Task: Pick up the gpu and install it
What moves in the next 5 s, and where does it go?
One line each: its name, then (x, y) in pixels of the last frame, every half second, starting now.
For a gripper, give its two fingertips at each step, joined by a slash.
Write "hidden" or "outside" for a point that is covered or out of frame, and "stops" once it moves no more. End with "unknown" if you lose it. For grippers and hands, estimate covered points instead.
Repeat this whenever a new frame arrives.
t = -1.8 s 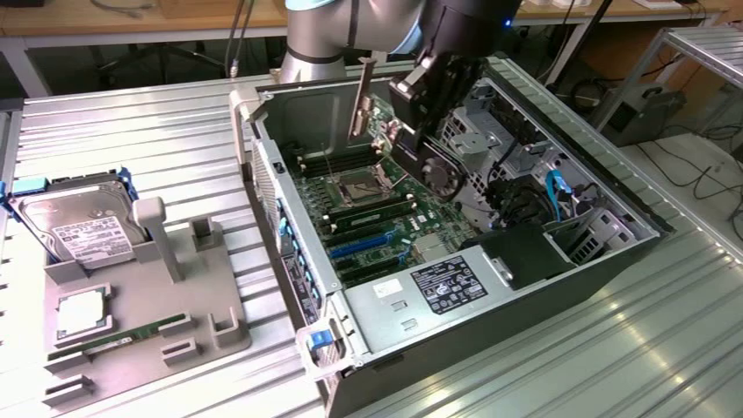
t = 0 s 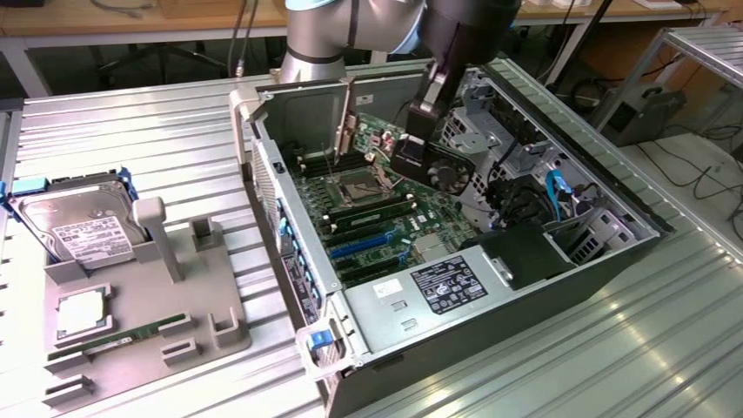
graphics card with black fan: (407, 152) (406, 153) (405, 155) (404, 158) (402, 161) (402, 164) (401, 167) (400, 171) (400, 175) (397, 178) (394, 182)
gripper: (418, 145)/(414, 153) (417, 147)/(414, 156) (416, 149)/(415, 158) (415, 151)/(416, 160) (414, 153)/(416, 163) (412, 155)/(416, 165) (411, 158)/(416, 168) (410, 160)/(416, 170) (409, 163)/(417, 172) (406, 167)/(414, 176) (403, 172)/(410, 182)

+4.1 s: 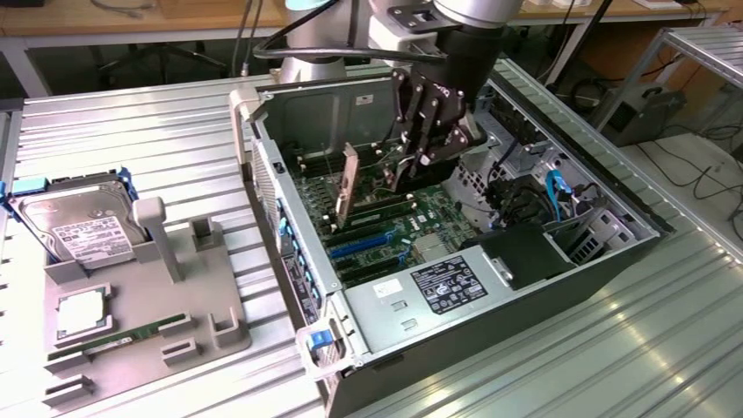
graphics card with black fan: (399, 175) (396, 179) (392, 183) (388, 189) (384, 193) (384, 194) (384, 194) (384, 194) (381, 197) (379, 200) (376, 203)
gripper: (409, 163)/(417, 173) (405, 168)/(413, 177) (402, 173)/(409, 183) (396, 179)/(403, 188) (392, 183)/(398, 193) (392, 183)/(398, 193) (392, 184)/(398, 193) (391, 184)/(398, 193) (390, 185)/(397, 194) (385, 192)/(392, 201) (384, 195)/(391, 204)

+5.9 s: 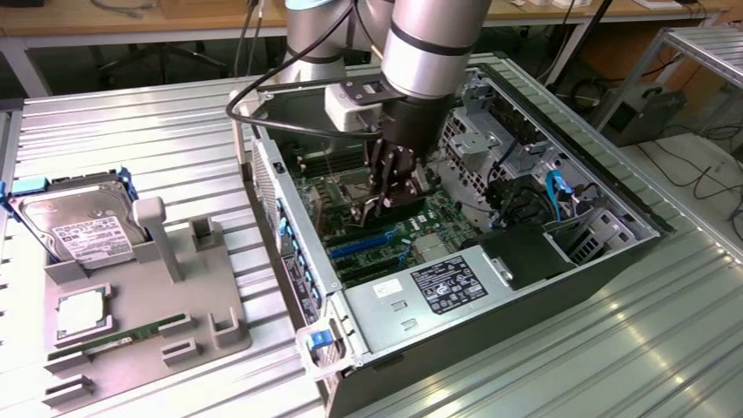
graphics card with black fan: (371, 209) (369, 212) (368, 215) (367, 217) (365, 221) (364, 224) stops
gripper: (378, 202)/(384, 212) (375, 206)/(380, 215) (374, 208)/(379, 217) (373, 210)/(378, 220) (371, 214)/(376, 223) (370, 216)/(375, 226) (368, 219)/(373, 229) stops

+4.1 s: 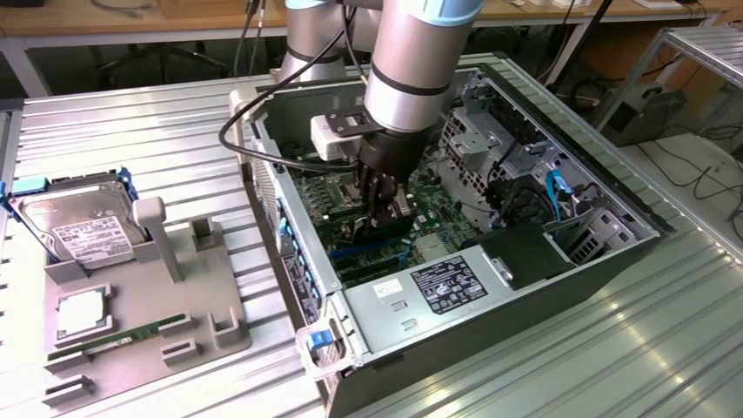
gripper: (366, 222)/(371, 231) (366, 221)/(370, 231) (365, 223)/(370, 232) (361, 223)/(365, 232) (360, 223)/(364, 232) (361, 224)/(365, 233) (360, 224)/(365, 234) (360, 220)/(367, 233) (363, 208)/(370, 221) (366, 210)/(367, 212) (362, 211)/(363, 211)

